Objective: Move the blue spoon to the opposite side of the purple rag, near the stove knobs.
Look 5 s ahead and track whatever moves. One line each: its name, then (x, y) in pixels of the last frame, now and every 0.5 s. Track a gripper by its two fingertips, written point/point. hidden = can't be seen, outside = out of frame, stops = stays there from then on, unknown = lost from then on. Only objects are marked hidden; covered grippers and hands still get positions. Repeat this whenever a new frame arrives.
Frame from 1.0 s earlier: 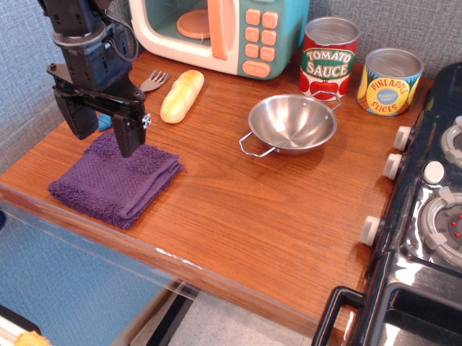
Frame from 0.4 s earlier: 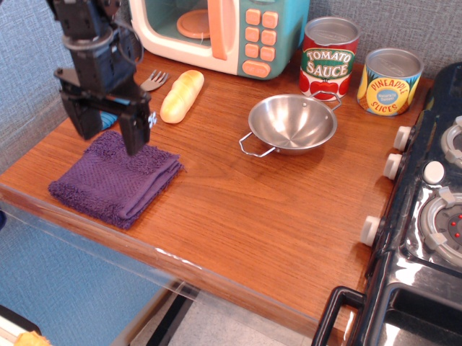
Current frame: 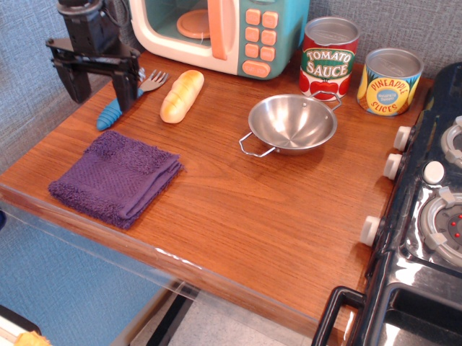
blue-handled fork: (130, 101) (130, 101) (130, 101) (127, 100) (117, 32) (185, 81) (262, 159) (294, 192) (297, 214) stops
black robot gripper: (81, 102)/(126, 111) (80, 105)/(124, 111) (99, 108)/(139, 115) (106, 109)/(131, 113) (95, 43)/(121, 46) (163, 92)/(189, 100) (241, 172)/(268, 187) (268, 204)/(297, 217) (272, 224)/(300, 238) (249, 176)/(298, 199) (204, 138)/(256, 161)

